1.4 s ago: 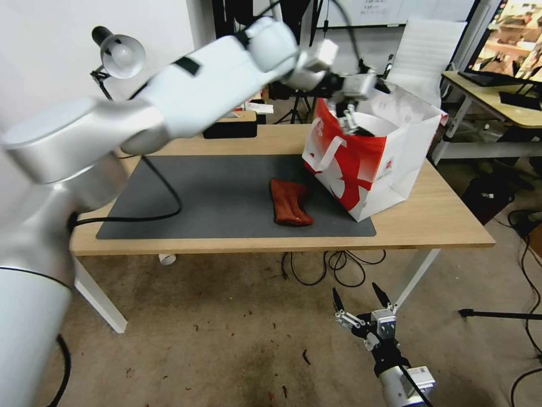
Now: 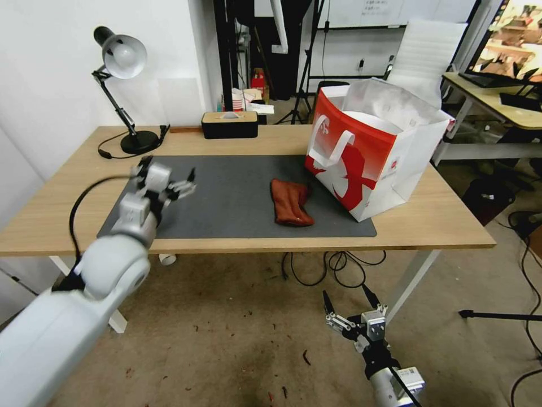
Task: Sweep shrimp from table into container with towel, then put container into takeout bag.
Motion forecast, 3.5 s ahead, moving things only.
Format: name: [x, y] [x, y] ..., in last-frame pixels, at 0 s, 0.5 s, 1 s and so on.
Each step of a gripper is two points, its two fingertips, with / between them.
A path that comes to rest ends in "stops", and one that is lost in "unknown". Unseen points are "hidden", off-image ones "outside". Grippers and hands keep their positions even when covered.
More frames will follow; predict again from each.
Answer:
robot's left gripper: [150, 161]/[190, 173] [96, 258]/[142, 262] [90, 291]/[136, 292] [102, 281]/[147, 280] stops
robot's right gripper: [363, 286]/[325, 292] [368, 277]/[329, 283] [389, 256]/[349, 264] [393, 261]/[354, 267] [388, 263]/[350, 269] stops

